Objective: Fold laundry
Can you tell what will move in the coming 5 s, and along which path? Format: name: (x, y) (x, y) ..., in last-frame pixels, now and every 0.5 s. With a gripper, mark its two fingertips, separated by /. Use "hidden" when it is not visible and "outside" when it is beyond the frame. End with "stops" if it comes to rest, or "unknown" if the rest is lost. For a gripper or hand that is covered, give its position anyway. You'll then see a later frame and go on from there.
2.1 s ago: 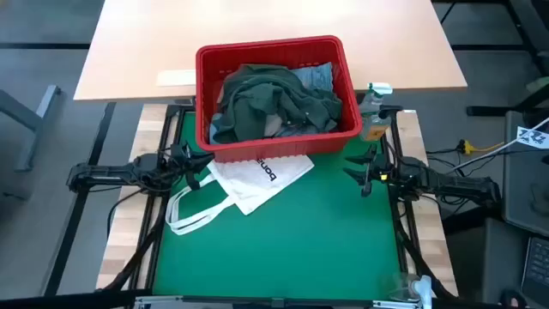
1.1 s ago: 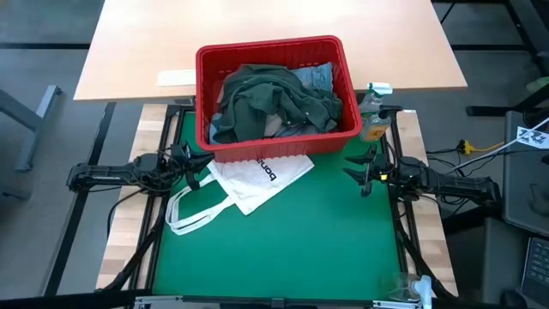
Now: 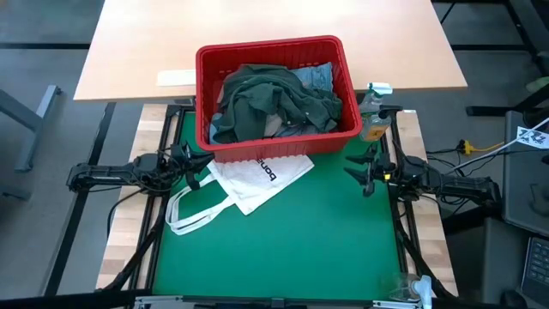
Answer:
robot's right gripper: (343, 169)/(344, 159) (349, 162)/(349, 153) (357, 148)/(359, 138) (353, 147)/(356, 137) (332, 132)/(338, 121) (325, 103)/(334, 95) (322, 99)/(329, 92) (317, 103)/(324, 96) (313, 95)/(319, 88) (316, 104)/(323, 97) (312, 111)/(318, 104)

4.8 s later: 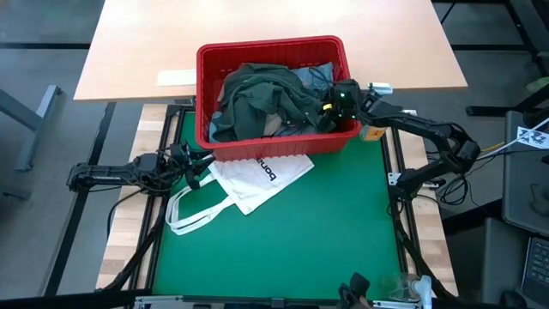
dark green button-up shirt: (273, 100) (273, 100) (274, 97) (277, 90) (279, 85) (280, 82) (281, 82) (281, 82) (281, 81) (289, 78) (297, 75)
robot's left gripper: (215, 152)/(216, 159) (214, 152)/(216, 158) (204, 138)/(207, 145) (202, 123)/(206, 131) (229, 106)/(235, 114) (251, 113)/(255, 121) (253, 112)/(259, 121) (252, 105)/(260, 116) (250, 77)/(259, 88) (238, 85)/(247, 95) (251, 100)/(256, 111)
robot's right gripper: (315, 109)/(321, 102) (313, 107)/(314, 106) (305, 74)/(306, 74) (309, 47)/(309, 47) (310, 39)/(310, 39) (311, 29)/(311, 29) (311, 29)/(311, 29) (311, 29)/(311, 29) (311, 29)/(311, 29) (322, 8)/(322, 8) outside

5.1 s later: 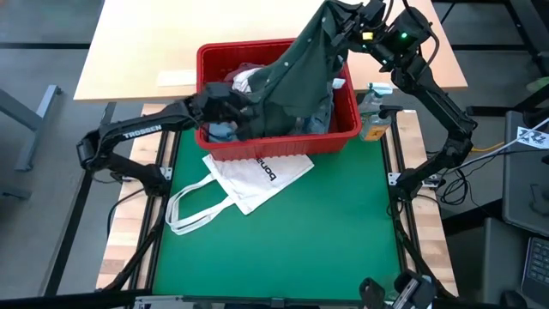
dark green button-up shirt: (297, 75) (297, 75) (298, 76) (303, 81) (311, 110) (297, 116) (294, 120) (293, 123) (293, 133) stops
robot's left gripper: (255, 105)/(260, 117) (262, 103)/(269, 113) (263, 102)/(263, 103) (249, 94)/(249, 94) (227, 100)/(227, 100) (239, 112)/(239, 112) (241, 108)/(241, 108) (240, 108)/(240, 108) (238, 104)/(242, 111) stops
robot's right gripper: outside outside (329, 4)/(329, 4) (342, 15)/(342, 15) (372, 36)/(372, 35) (340, 51)/(340, 50) (331, 53)/(331, 53) (333, 52)/(336, 49) (339, 65)/(347, 56) (348, 123)/(351, 112) (352, 146)/(354, 136)

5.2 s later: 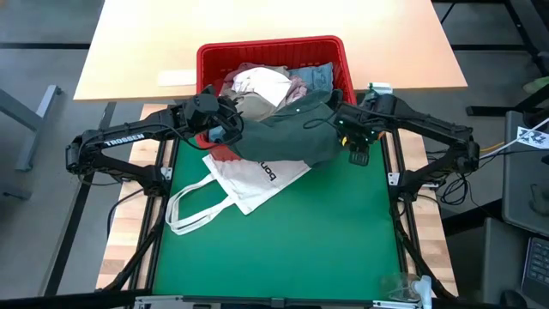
robot's left gripper: (239, 105)/(243, 112) (239, 105)/(243, 112) (239, 105)/(243, 112) (239, 105)/(243, 112) (239, 105)/(243, 112) (239, 105)/(243, 112) (244, 110)/(247, 118) (252, 133)/(254, 142) (242, 155)/(242, 163) (237, 151)/(237, 159) (240, 149)/(240, 153)
robot's right gripper: (355, 149)/(357, 139) (355, 152)/(360, 143) (366, 151)/(374, 143) (351, 147)/(358, 141) (346, 142)/(353, 136) (341, 146)/(347, 142) (342, 145)/(343, 145) (344, 133)/(344, 133) (355, 124)/(355, 123) stops

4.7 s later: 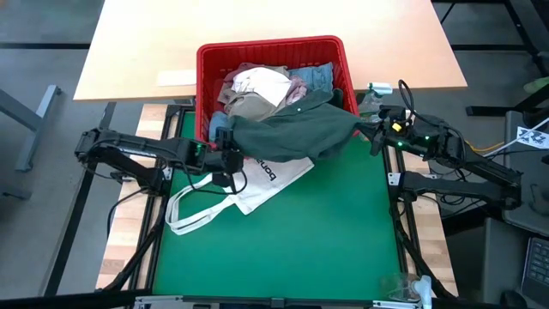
dark green button-up shirt: (295, 131) (295, 131) (293, 141) (291, 151) (291, 160) (294, 168) (298, 179) (303, 203) (303, 222) (303, 228) (303, 230)
robot's left gripper: (239, 148)/(238, 156) (239, 150)/(239, 150) (236, 164)/(236, 165) (227, 199)/(227, 199) (230, 219)/(230, 219) (227, 228)/(227, 228) (227, 242)/(227, 242) (233, 265)/(233, 265) (230, 272)/(230, 273) (227, 276)/(227, 279) (234, 267)/(233, 275)
robot's right gripper: (355, 124)/(355, 123) (354, 125)/(355, 125) (350, 144)/(350, 144) (361, 170)/(361, 170) (363, 176)/(363, 176) (359, 190)/(359, 190) (365, 222)/(365, 222) (381, 255)/(381, 255) (387, 274)/(387, 274) (388, 278)/(388, 278) (384, 277)/(385, 276)

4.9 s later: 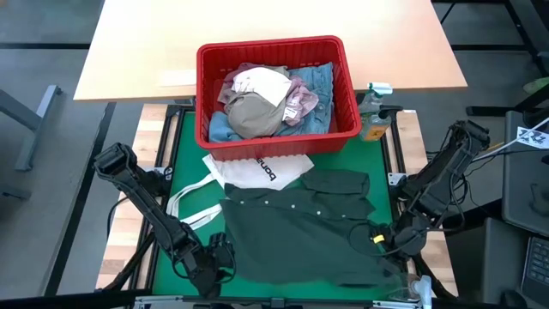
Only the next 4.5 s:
dark green button-up shirt: (303, 230) (303, 230) (303, 231) (303, 231) (303, 231) (303, 231) (303, 231) (303, 231) (301, 239) (302, 248)
robot's left gripper: (233, 269)/(232, 276) (237, 252)/(237, 262) (252, 224)/(252, 233) (258, 207)/(259, 215) (259, 207)/(260, 215) (259, 207)/(260, 215) (259, 206)/(261, 213) (260, 204)/(261, 212) (260, 204)/(262, 212) (268, 195)/(270, 202)
robot's right gripper: (386, 277)/(386, 277) (383, 278)/(386, 274) (356, 245)/(356, 239) (333, 195)/(334, 188) (341, 195)/(342, 188) (342, 194)/(344, 189) (346, 187)/(346, 186) (345, 201)/(345, 201) (352, 249)/(352, 249) (364, 284)/(364, 284)

